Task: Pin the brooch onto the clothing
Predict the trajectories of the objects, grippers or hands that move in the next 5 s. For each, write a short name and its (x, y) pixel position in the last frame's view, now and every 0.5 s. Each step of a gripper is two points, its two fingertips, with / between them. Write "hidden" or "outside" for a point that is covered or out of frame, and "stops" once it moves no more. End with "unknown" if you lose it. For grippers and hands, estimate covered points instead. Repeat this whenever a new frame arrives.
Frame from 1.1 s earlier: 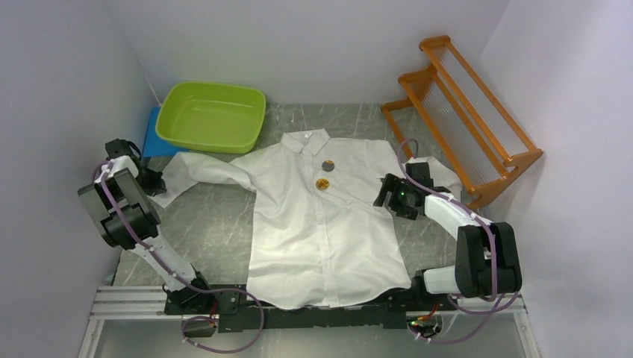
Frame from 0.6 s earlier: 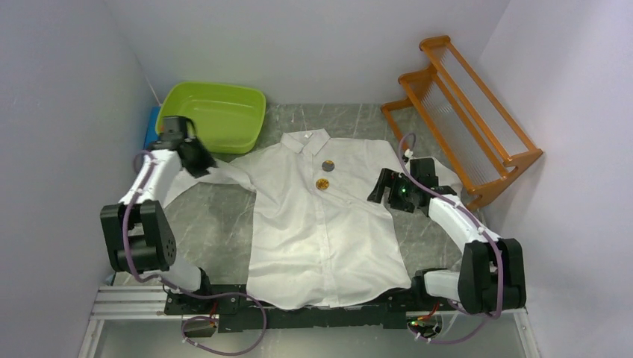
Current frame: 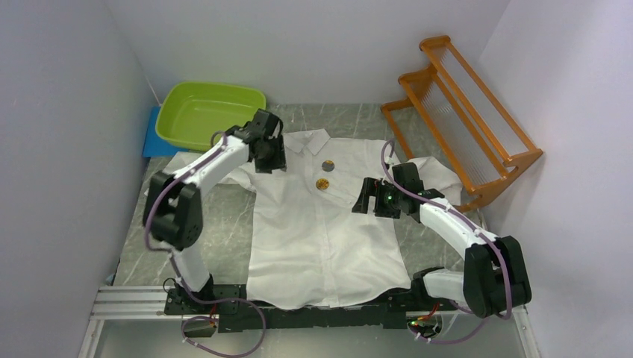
robot's left gripper: (272, 172)/(285, 170) (282, 162)/(299, 162) (282, 152)/(298, 152) (281, 142)/(300, 143) (283, 146)/(306, 147) (225, 175)/(251, 170) (193, 213)/(220, 202) (188, 204)/(216, 198) (190, 188)/(217, 185) (195, 180)/(220, 177) (194, 179)/(219, 175)
robot's right gripper: (354, 209)/(376, 213) (348, 184)/(371, 187) (355, 168)/(377, 175) (357, 164)/(378, 171) (362, 159)/(384, 163) (374, 186)/(399, 188) (386, 184)/(413, 185) (393, 184)/(421, 187) (397, 175)/(425, 177) (400, 176)/(428, 179) (405, 172)/(433, 178)

